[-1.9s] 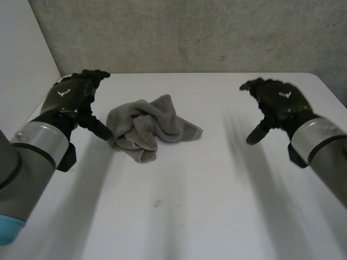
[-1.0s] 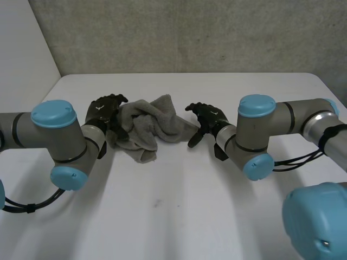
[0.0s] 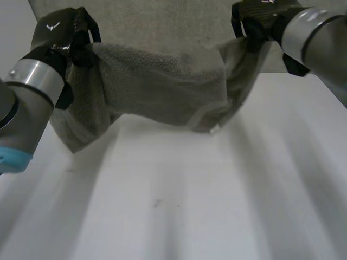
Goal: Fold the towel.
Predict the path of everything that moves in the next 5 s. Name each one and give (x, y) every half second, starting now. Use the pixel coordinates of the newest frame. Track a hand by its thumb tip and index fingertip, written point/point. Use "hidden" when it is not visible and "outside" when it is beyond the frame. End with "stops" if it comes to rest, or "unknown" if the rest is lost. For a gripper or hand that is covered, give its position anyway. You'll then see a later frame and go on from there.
gray towel: (158, 89) (167, 58) (166, 111) (165, 158) (170, 163) (170, 159) (173, 30) (172, 93) (170, 142) (170, 133) (169, 125)
left robot hand: (91, 61)/(98, 45) (92, 34)/(96, 16) (112, 129)/(120, 108) (129, 185)/(140, 159) (136, 159)/(146, 129) (133, 155)/(142, 142) outside outside (114, 163)/(119, 129) (88, 144)/(95, 118) (62, 124)/(70, 107)
right robot hand: (251, 48)/(239, 37) (261, 16)/(250, 11) (259, 98)/(247, 91) (260, 165)/(247, 156) (268, 173)/(256, 163) (268, 166)/(255, 157) outside outside (275, 165)/(263, 151) (291, 141)/(278, 129) (306, 118)/(292, 106)

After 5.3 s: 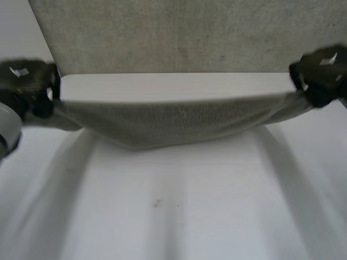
gray towel: (169, 119) (188, 86) (184, 28) (179, 92) (192, 144) (197, 148) (198, 146) (196, 148) (196, 148) (198, 147) (237, 156)
left robot hand: (47, 113)/(56, 100) outside outside (110, 134)/(115, 123) (85, 173)/(95, 162) (97, 155)/(105, 145) (114, 126)/(122, 111) (116, 127)/(129, 84) (118, 145)/(127, 93) (119, 153)/(128, 101) (119, 156)/(128, 103)
right robot hand: (315, 104)/(301, 92) outside outside (258, 135)/(249, 125) (321, 175)/(305, 165) (313, 152)/(300, 142) (289, 115)/(280, 99) (290, 112)/(278, 72) (299, 158)/(286, 133) (308, 163)/(297, 146) outside

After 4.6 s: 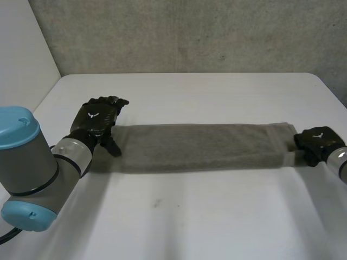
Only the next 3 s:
gray towel: (198, 147) (247, 158) (211, 157) (207, 158) (199, 159) (182, 163) (176, 164)
left robot hand: (119, 155)/(128, 102) (119, 156)/(127, 103) (119, 157)/(128, 103) (120, 159)/(129, 106) (122, 160)/(132, 107) (123, 154)/(132, 100) (144, 173)/(149, 121)
right robot hand: (310, 164)/(299, 149) outside (166, 183)/(144, 160) (226, 154)/(200, 115) (231, 152)/(215, 123) (195, 164)/(175, 126) (189, 177)/(168, 132)

